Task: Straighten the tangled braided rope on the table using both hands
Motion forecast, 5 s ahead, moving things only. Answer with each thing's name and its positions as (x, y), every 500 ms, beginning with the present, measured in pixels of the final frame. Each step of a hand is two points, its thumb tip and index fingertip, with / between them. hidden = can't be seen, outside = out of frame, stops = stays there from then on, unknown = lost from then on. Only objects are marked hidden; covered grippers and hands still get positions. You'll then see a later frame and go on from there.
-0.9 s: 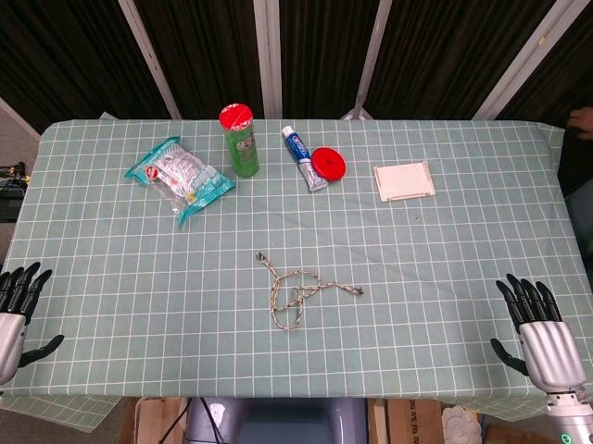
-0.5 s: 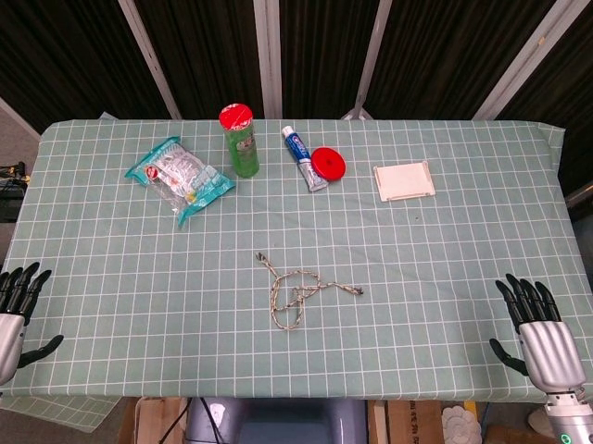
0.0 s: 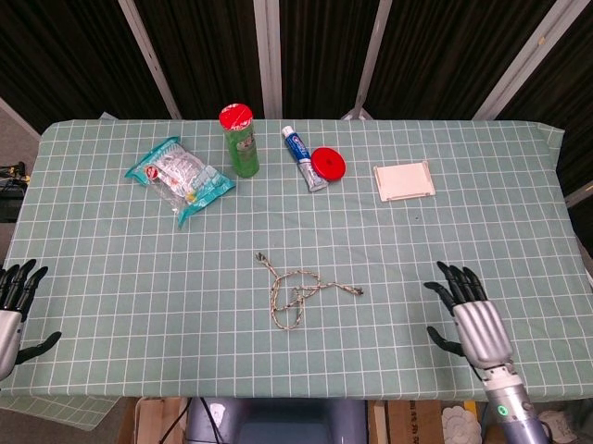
braided rope: (299, 292) (299, 292) (299, 292) (299, 292) (299, 292) (300, 291) (302, 291) (304, 291) (307, 291) (309, 290) (312, 288)
left robot hand: (60, 333)/(47, 268) (63, 333)/(51, 267) (63, 333)/(51, 266) (64, 332)/(52, 266) (65, 332)/(53, 266) (87, 326)/(80, 259) (158, 298)/(170, 265) (232, 275)/(244, 257) (261, 269)/(273, 258) (273, 271)/(281, 265) (269, 270)/(276, 265)
right robot hand: (428, 327)/(424, 285) (361, 306)/(359, 283) (350, 297)/(350, 280) (348, 292)/(349, 282) (350, 290)/(350, 285) (349, 287)/(350, 281) (357, 288)/(358, 282) (368, 284)/(369, 278) (379, 279)/(380, 274) (382, 277)/(383, 272) (388, 276)/(388, 271)

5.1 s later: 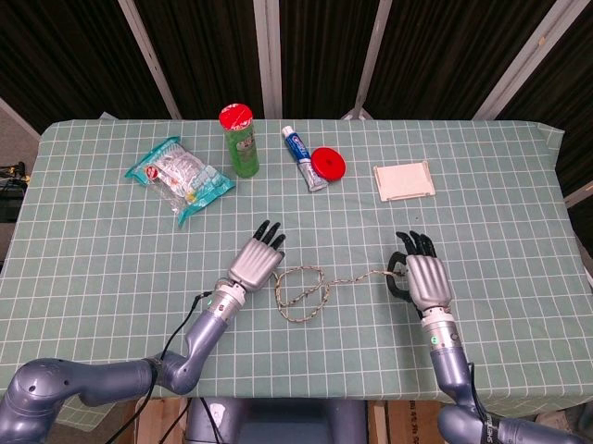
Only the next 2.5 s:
braided rope: (312, 288) (325, 273) (305, 284) (304, 286) (300, 290) (294, 291)
left robot hand: (268, 269)/(274, 265) (218, 264)/(219, 259) (132, 282)/(132, 277) (130, 286)/(130, 281) (133, 297)/(135, 274) (125, 311)/(130, 260)
right robot hand: (389, 276)/(389, 271) (441, 266)/(442, 262) (476, 280)/(478, 276) (480, 284)/(481, 279) (480, 285)/(483, 265) (483, 289)/(489, 246)

